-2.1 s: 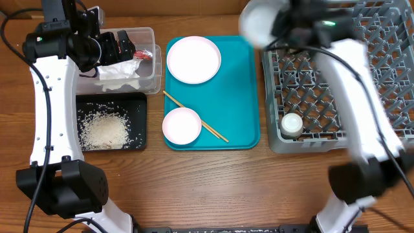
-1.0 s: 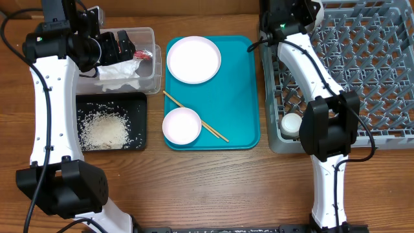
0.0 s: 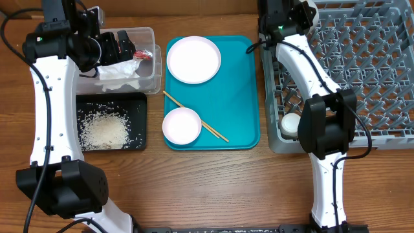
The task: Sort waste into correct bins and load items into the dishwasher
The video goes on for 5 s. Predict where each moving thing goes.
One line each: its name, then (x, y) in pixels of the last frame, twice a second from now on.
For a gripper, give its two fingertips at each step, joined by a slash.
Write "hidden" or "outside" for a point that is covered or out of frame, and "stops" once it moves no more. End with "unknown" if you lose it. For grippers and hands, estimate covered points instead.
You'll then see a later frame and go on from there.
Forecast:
white bowl: (303, 16) (298, 18) (294, 20) (287, 23) (280, 34) (277, 43) (277, 42) (276, 42) (276, 42) (276, 42) hidden
small pink bowl: (182, 126) (182, 126) (182, 126) (182, 126) (182, 126) (182, 126) (182, 126) (183, 123) (187, 114) (191, 104) hidden
wooden chopstick: (196, 116) (196, 116) (196, 116) (196, 116) (196, 116) (196, 116) (196, 116) (197, 116) (203, 113) (210, 110) (210, 110)
small white cup: (292, 125) hidden hidden hidden hidden hidden hidden hidden hidden hidden (300, 132)
robot's right gripper: (313, 14)/(313, 14) (311, 14)/(311, 14) (306, 16)/(307, 16) (284, 23)/(286, 21) (272, 32)/(279, 26) (251, 43)/(274, 28) (205, 82)/(223, 73) (194, 125)/(201, 124) (202, 122)/(203, 122) (253, 62)/(253, 62) (335, 50)/(335, 50)

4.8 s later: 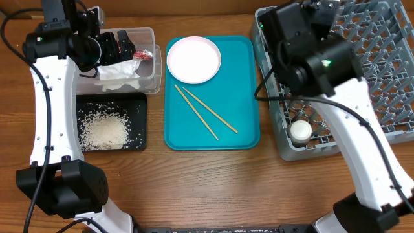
small pink bowl: hidden hidden (316, 52) (314, 58) (310, 61) (303, 66) (294, 75) hidden hidden hidden hidden
robot's right gripper: (327, 42)/(327, 42) (337, 61)/(337, 61) (327, 72)/(327, 72) (326, 75)/(326, 75) (322, 77)/(322, 77) (313, 82)/(313, 82) (289, 86)/(304, 90) (250, 89)/(281, 90) (206, 94)/(236, 92) (183, 77)/(210, 78) (219, 75)/(250, 70)

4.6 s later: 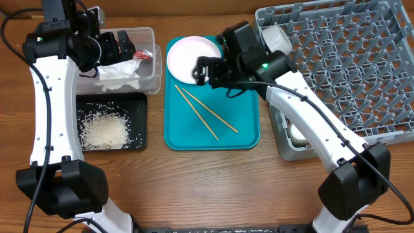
robot's right gripper: (195, 76)/(225, 78) (223, 77)/(254, 72) (243, 68)/(273, 66) (238, 65)/(268, 59) (235, 75)/(263, 67) (236, 75)/(264, 67) (236, 70)/(264, 63) (236, 69)/(264, 62) (239, 66)/(267, 59) (237, 60)/(266, 54) (214, 59)/(233, 62)

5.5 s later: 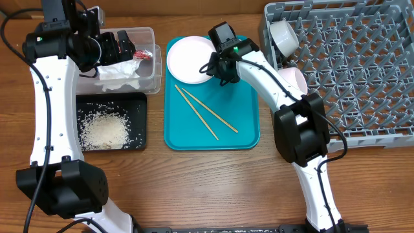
pink plate: (193, 60) (195, 62) (203, 68) (220, 37) (281, 13) (324, 33) (328, 45) stops
robot's right gripper: (211, 70)/(223, 73) (214, 74)/(222, 76) (226, 82)/(226, 82) (241, 45)/(241, 45) outside (368, 21)/(368, 21) (340, 37)/(344, 36) (297, 29)/(334, 24) (239, 52)/(264, 47) (218, 112)/(237, 101) (224, 126)/(238, 116)

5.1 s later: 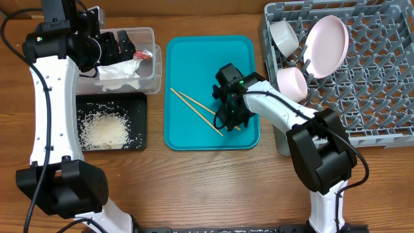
wooden chopstick: (209, 110) (235, 69) (262, 28) (306, 45) (319, 85) (327, 109) (327, 109) hidden (327, 109) stops
robot's right gripper: (225, 127)/(236, 118) (233, 128)/(233, 127) (265, 60)/(265, 60) (322, 76)/(322, 76) (325, 120)/(326, 120) (327, 122)/(339, 122) (299, 81)/(311, 83) (221, 100)/(233, 92) (200, 123)/(209, 113) (201, 122)/(210, 112) (195, 123)/(203, 113)

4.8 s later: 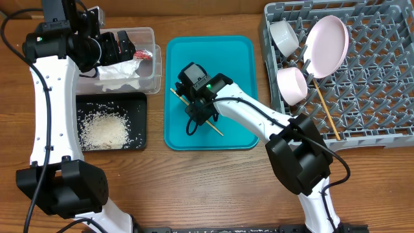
wooden chopstick: (197, 112) (197, 114) (213, 89) (274, 73) (314, 84) (326, 101) (335, 114) stops
robot's right gripper: (194, 118)/(203, 108) (197, 118)/(198, 117) (205, 102)/(205, 102) (294, 73)/(295, 73) (321, 98)/(321, 98) (323, 103)/(335, 104) (322, 81)/(330, 82) (303, 64)/(342, 60) (304, 51)/(345, 50) (308, 31)/(349, 28) (305, 100)/(342, 95)

